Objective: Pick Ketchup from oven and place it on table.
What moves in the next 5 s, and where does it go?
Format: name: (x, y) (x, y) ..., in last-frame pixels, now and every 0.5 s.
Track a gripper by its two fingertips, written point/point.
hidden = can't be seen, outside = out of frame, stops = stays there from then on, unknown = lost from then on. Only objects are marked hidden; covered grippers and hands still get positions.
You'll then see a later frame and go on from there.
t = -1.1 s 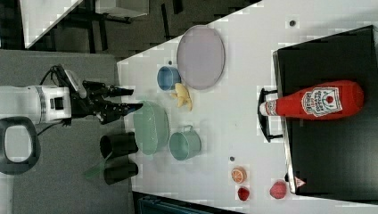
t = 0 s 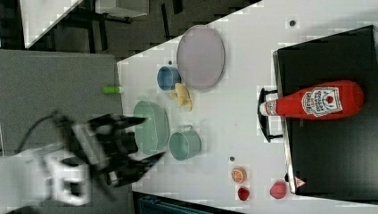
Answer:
red ketchup bottle: (317, 102) (317, 102) (317, 102) (317, 103) (313, 104) (290, 101) (266, 98) (240, 96) (190, 101) (158, 107) (193, 121)
black robot gripper: (146, 119)/(165, 153) (218, 111)/(234, 150) (269, 103)/(282, 143) (291, 96)/(299, 132) (305, 89)/(310, 122) (284, 87)/(289, 119) (262, 84)/(268, 115) (237, 82)/(244, 112) (188, 88)/(198, 111) (156, 97)/(168, 114) (192, 112)/(202, 129)

